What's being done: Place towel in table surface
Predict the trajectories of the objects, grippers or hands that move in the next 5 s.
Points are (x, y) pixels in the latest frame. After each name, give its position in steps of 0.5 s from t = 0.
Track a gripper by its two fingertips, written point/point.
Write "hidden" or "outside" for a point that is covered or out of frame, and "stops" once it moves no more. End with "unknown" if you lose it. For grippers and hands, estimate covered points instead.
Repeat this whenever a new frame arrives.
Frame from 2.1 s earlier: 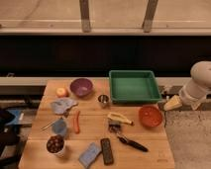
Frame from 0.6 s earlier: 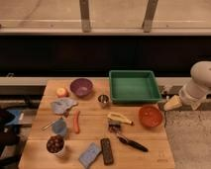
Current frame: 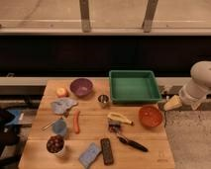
robot's right gripper: (168, 109)/(193, 108) (159, 107)/(182, 105) (144, 105)/(165, 100) (124, 102)/(143, 93) (99, 101)/(117, 89) (79, 103)/(97, 90) (79, 103)/(97, 90) (75, 102)/(93, 89) (60, 100)/(77, 86) (53, 104)/(70, 91) (47, 110)/(62, 95)

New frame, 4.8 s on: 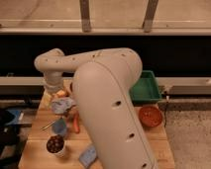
crumpled blue-gray towel: (63, 106) (63, 106) (63, 106) (63, 106) (63, 106) (61, 108) (58, 112) (57, 112) (58, 109) (58, 102) (58, 95)
robot's right gripper: (49, 107)/(65, 92) (46, 112)/(61, 97) (51, 111)/(66, 98) (55, 110)/(70, 100) (55, 112)/(69, 102) (55, 111)/(70, 102) (59, 110)/(65, 105) (62, 109)/(63, 108) (60, 103)/(61, 102) (58, 96)/(59, 95) (58, 88)/(59, 88)

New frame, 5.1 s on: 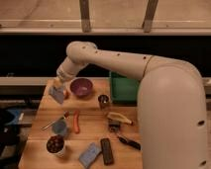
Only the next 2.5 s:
crumpled blue-gray towel: (57, 94) (56, 95) (51, 103) (49, 108) (51, 109) (53, 108)
robot's right gripper: (57, 87)/(58, 86) (56, 87)/(57, 87) (52, 95)/(52, 94) (52, 102)/(54, 100) (52, 105)/(61, 100) (53, 105)/(63, 99)

